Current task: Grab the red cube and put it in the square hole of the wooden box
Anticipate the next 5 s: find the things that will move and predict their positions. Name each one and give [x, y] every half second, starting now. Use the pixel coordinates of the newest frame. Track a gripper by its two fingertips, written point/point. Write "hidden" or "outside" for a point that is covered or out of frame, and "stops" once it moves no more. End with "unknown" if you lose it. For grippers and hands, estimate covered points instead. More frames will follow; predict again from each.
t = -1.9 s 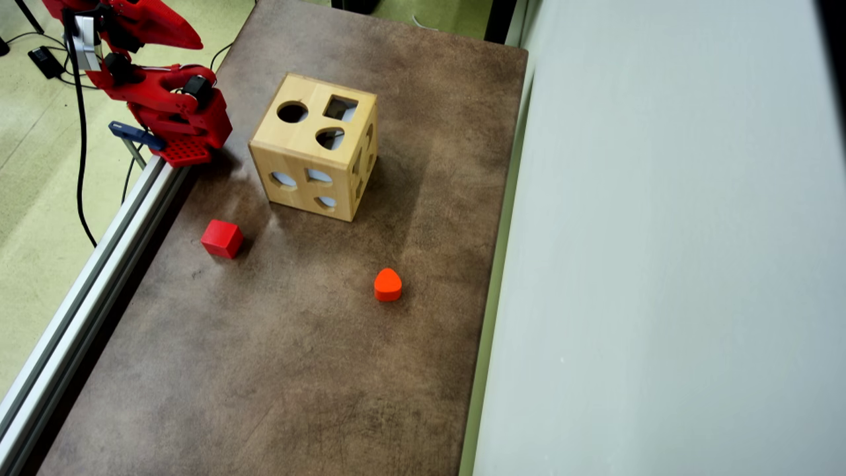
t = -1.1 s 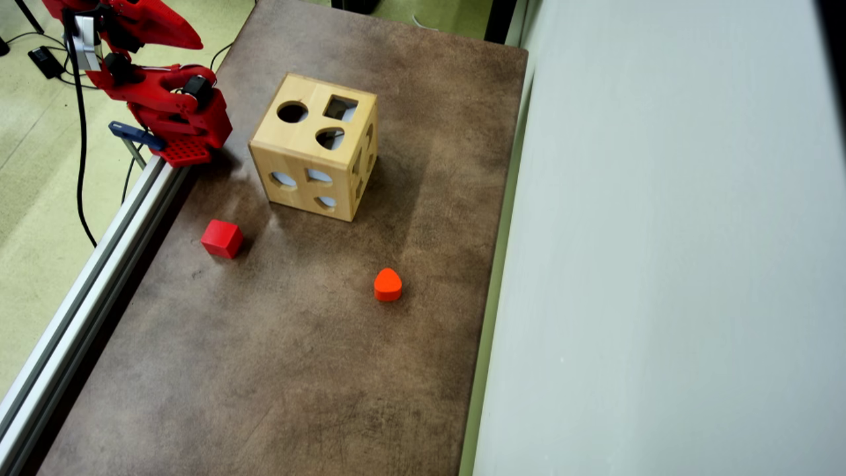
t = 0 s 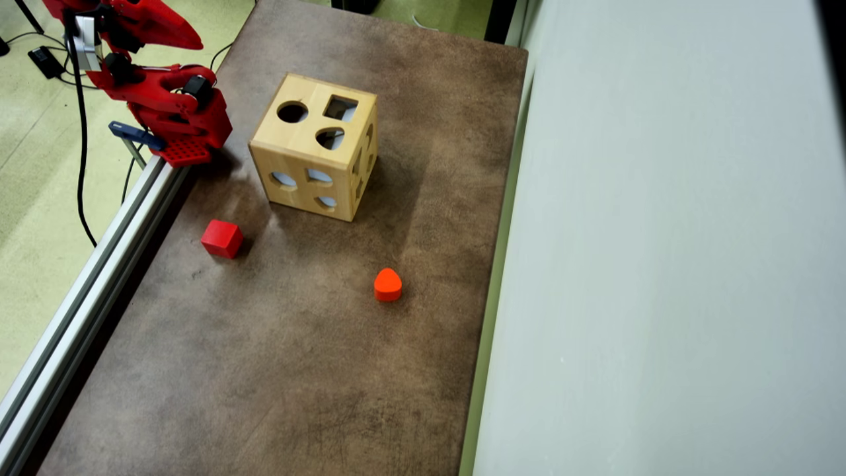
gripper: [214, 45]/[213, 46] [237, 63]/[237, 64] [249, 99]/[249, 99] [218, 133]/[217, 133] [194, 149]/[194, 150] [207, 189]/[207, 190] [213, 207]/[213, 207] [214, 206]/[214, 206] [217, 214]/[217, 214] [223, 219]/[223, 219] [223, 220]/[214, 228]

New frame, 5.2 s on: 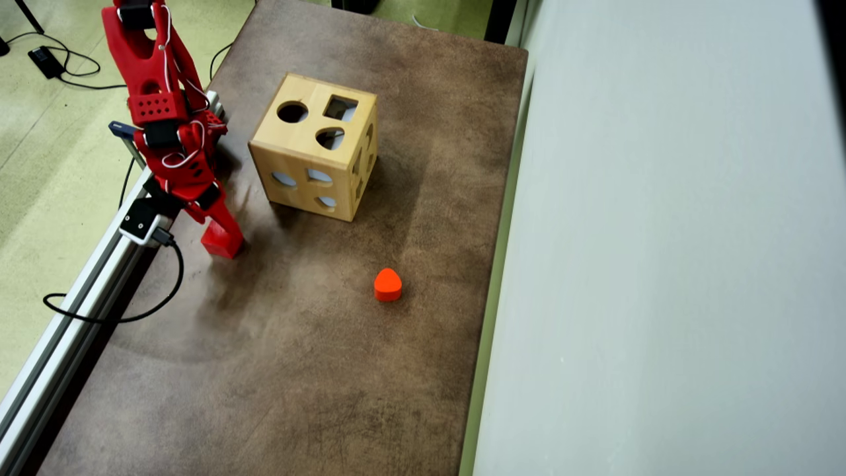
red cube: [222, 239] [222, 239] [222, 239] [221, 239] [220, 239] [219, 239] [218, 239] [216, 239] [213, 240] [206, 225] [198, 184]
gripper: [213, 220]/[190, 240] [214, 215]/[190, 237] [214, 220]/[190, 242] [214, 221]/[190, 243] [214, 229]/[194, 247] [214, 229]/[199, 243] [216, 226]/[197, 244] [217, 225]/[202, 239] [217, 225]/[202, 238] [205, 225]/[187, 237] [205, 194]/[184, 202]

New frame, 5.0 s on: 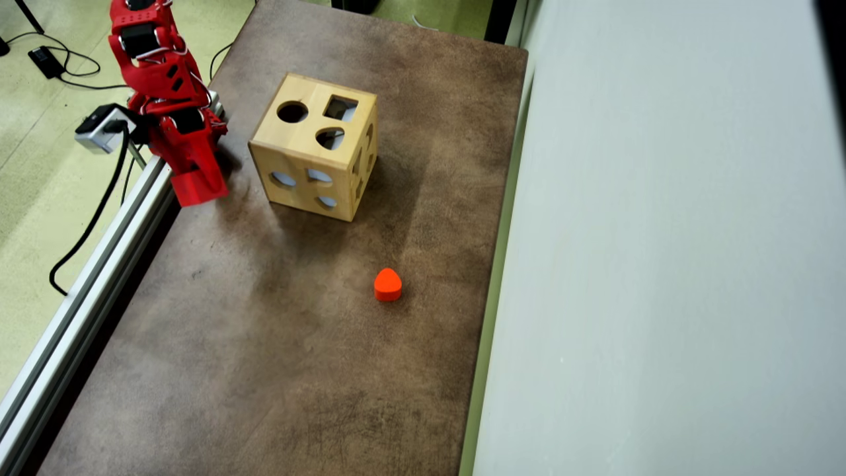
red cube: [198, 184] [262, 134] [314, 110] [337, 97] [343, 94] [343, 95] stops
gripper: [205, 194]/[184, 202] [274, 140]/[258, 154] [316, 113]/[300, 127] [335, 95]/[323, 108] [337, 94]/[325, 107] [336, 94]/[326, 108] [330, 97]/[320, 111] stops

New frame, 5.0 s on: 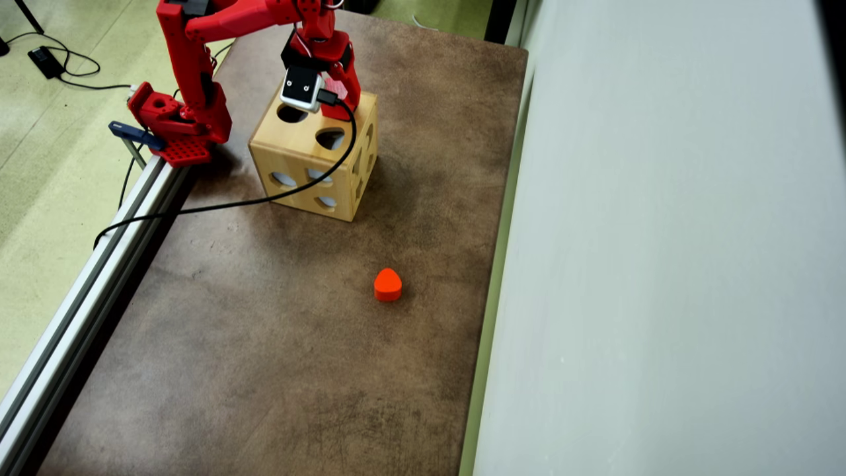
gripper: [329, 100]/[320, 113] [329, 100]/[320, 114] [324, 103]/[314, 118] [322, 104]/[312, 118] [319, 103]/[301, 129] [320, 100]/[299, 133] [328, 82]/[321, 116] [325, 59]/[320, 96] outside/[251, 31] [201, 30]/[169, 74] [198, 41]/[162, 83]

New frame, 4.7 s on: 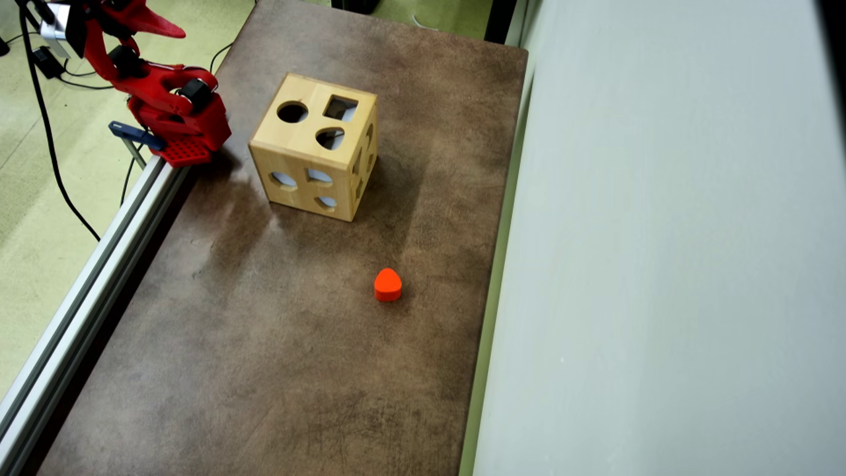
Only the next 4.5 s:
gripper: [194, 36]/[158, 78] [198, 41]/[162, 83] [205, 51]/[169, 91] [207, 52]/[176, 84] [206, 52]/[206, 52] stops

